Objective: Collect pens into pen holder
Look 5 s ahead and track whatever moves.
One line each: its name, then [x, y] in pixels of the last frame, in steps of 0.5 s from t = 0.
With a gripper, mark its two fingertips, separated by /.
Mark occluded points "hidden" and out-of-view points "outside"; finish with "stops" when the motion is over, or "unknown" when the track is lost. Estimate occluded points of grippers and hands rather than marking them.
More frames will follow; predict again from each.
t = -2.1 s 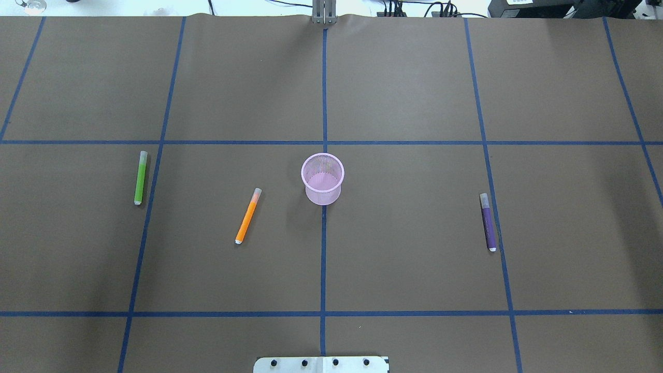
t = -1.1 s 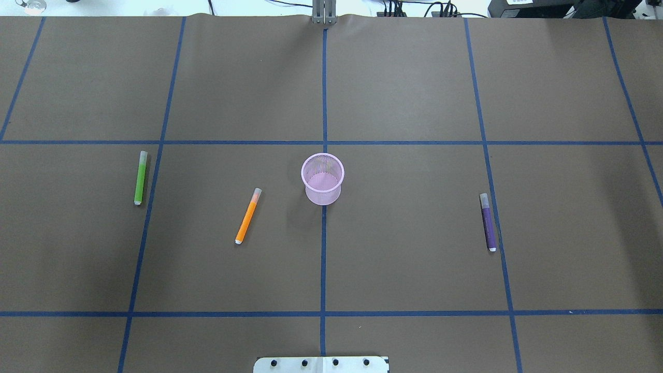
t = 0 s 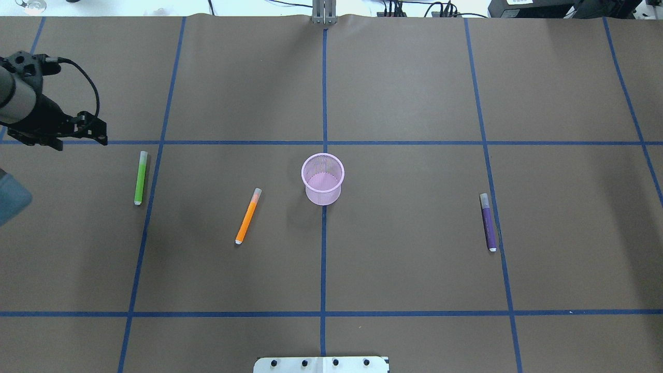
green pen: [141, 178] [141, 178] [141, 178] [141, 178] [141, 178] [141, 178] [142, 177] [148, 166] [156, 150] [182, 102] [202, 73]
robot's left gripper: [61, 147]/[103, 142] [113, 146]/[150, 143] [126, 156]/[159, 154] [132, 160]/[154, 159] [136, 163]/[153, 162] [138, 165]/[154, 165] [140, 166]/[152, 165] [144, 162]/[150, 162] [158, 133]/[165, 133] [183, 79]/[191, 79] [205, 46]/[213, 46]

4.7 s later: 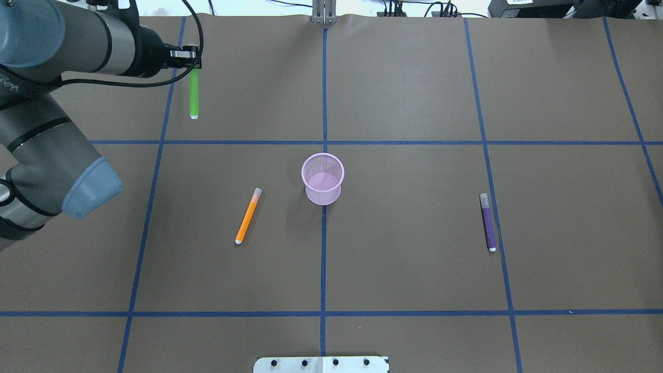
green pen: [194, 81] [207, 68] [216, 59] [216, 59] [216, 59] [217, 59] [217, 58] [221, 55] [225, 52] [278, 108] [320, 146]
robot's left gripper: [194, 60]/[202, 60] [208, 44]/[216, 44] [215, 41]/[223, 41] [215, 41]/[223, 41] [215, 42]/[223, 42] [215, 43]/[222, 43] [214, 43]/[222, 43] [215, 43]/[222, 43] [225, 35]/[233, 36] [287, 98]/[295, 99] [320, 127]/[327, 128]

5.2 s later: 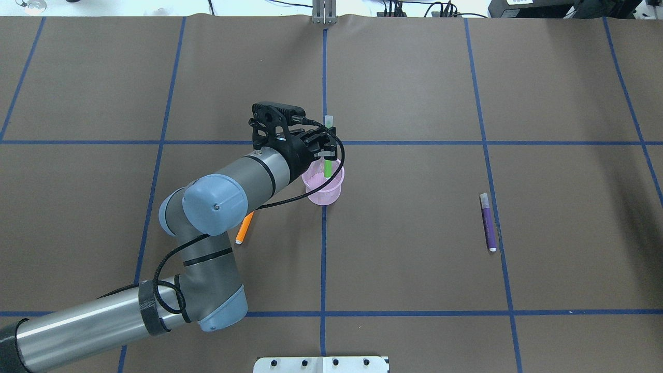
green pen: [328, 149] [327, 158] [327, 174] stops
yellow pen: hidden hidden hidden [632, 26] [533, 30] [473, 43] [403, 79] [387, 93] [380, 98] [375, 104] [372, 107]
robot's left gripper: [327, 129]/[334, 131] [326, 138]/[332, 139] [322, 135]/[345, 140] [285, 125]/[322, 128] [250, 126]/[287, 128] [233, 149]/[269, 154] [237, 178]/[271, 185] [237, 193]/[269, 200] [237, 197]/[265, 203] [239, 200]/[263, 206] [241, 201]/[262, 206]
robot's right gripper: outside outside outside [621, 17]/[627, 17] [516, 24]/[522, 23] [432, 51]/[438, 50] [396, 77]/[403, 75] [379, 89]/[386, 87] [374, 93]/[381, 90] [368, 101]/[375, 98] [365, 103]/[372, 101]

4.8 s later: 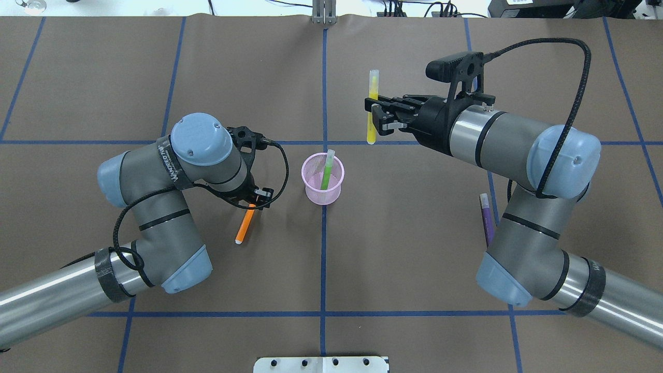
orange pen: [249, 216] [249, 216] [249, 215] [249, 214] [223, 169] [176, 126] [164, 117] [165, 116] [176, 88] [218, 94] [268, 115]
yellow pen: [373, 107] [370, 107] [369, 107] [368, 108] [353, 109] [324, 134] [320, 154] [315, 173] stops
robot's left gripper: [240, 201]/[262, 206] [243, 204]/[262, 208] [248, 207]/[259, 210] [249, 201]/[256, 203] [211, 143]/[218, 144] [169, 110]/[176, 111] [165, 110]/[172, 110] [167, 109]/[174, 110] [179, 78]/[186, 79] [223, 62]/[230, 63] [269, 107]/[276, 108]
robot's right gripper: [366, 103]/[373, 101] [363, 103]/[370, 101] [362, 103]/[369, 101] [360, 103]/[367, 101] [339, 107]/[346, 104] [312, 129]/[320, 126] [314, 149]/[321, 146] [305, 161]/[326, 154] [313, 165]/[353, 157] [400, 157]/[442, 157] [459, 174]/[499, 174]

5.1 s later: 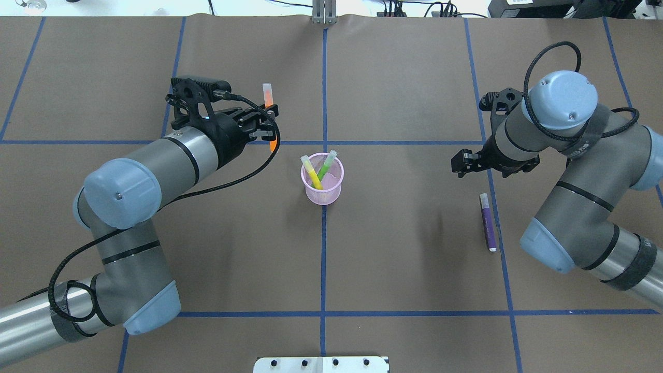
orange pen: [270, 118] [286, 125] [293, 132] [293, 133] [293, 134] [293, 135] [298, 138] [308, 144] [318, 150] [322, 153] [323, 156]
purple pen: [488, 223] [488, 223] [488, 223] [488, 223] [488, 223] [488, 223] [487, 216] [485, 203] [483, 190] [483, 180] [483, 168]
robot's left gripper: [273, 110]/[280, 112] [286, 116]/[293, 117] [292, 121]/[299, 122] [292, 122]/[299, 124] [291, 123]/[298, 125] [291, 124]/[298, 126] [292, 125]/[299, 126] [296, 123]/[303, 124] [318, 138]/[325, 140] [323, 141]/[330, 142] [322, 145]/[329, 147]
robot's right gripper: [464, 178]/[504, 177] [472, 186]/[510, 185] [468, 196]/[505, 195] [468, 204]/[503, 204] [470, 208]/[498, 209] [472, 211]/[495, 212] [479, 214]/[490, 214] [476, 215]/[483, 215] [475, 185]/[482, 186] [477, 164]/[484, 164] [477, 152]/[485, 153]

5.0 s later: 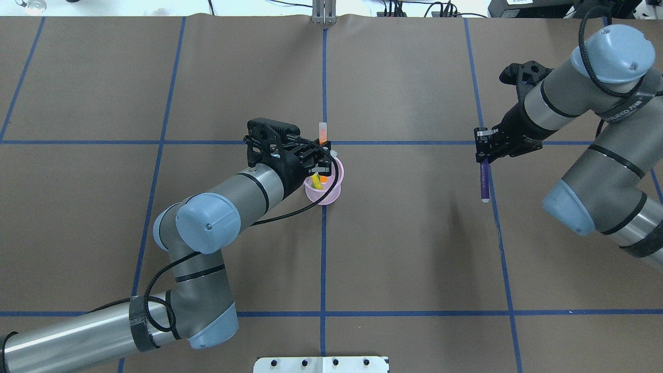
orange pen: [323, 154] [320, 175] stops
purple pen: [484, 171] [471, 134] [438, 104] [370, 124] [342, 142] [328, 150] [327, 161] [325, 175] stops
robot's left gripper: [322, 145]/[329, 146] [316, 139]/[343, 146] [263, 115]/[298, 119] [169, 81]/[205, 75] [135, 73]/[171, 69] [130, 74]/[166, 71] [129, 75]/[165, 72] [125, 70]/[161, 68] [54, 54]/[91, 60] outside outside
robot's right gripper: [477, 153]/[484, 154] [467, 120]/[474, 121] [431, 90]/[439, 90] [362, 112]/[369, 111] [330, 136]/[337, 134] [322, 138]/[329, 136] [321, 152]/[328, 150] [308, 155]/[341, 145] [374, 138]/[416, 131] [476, 125]/[521, 126] [578, 122]/[625, 123]

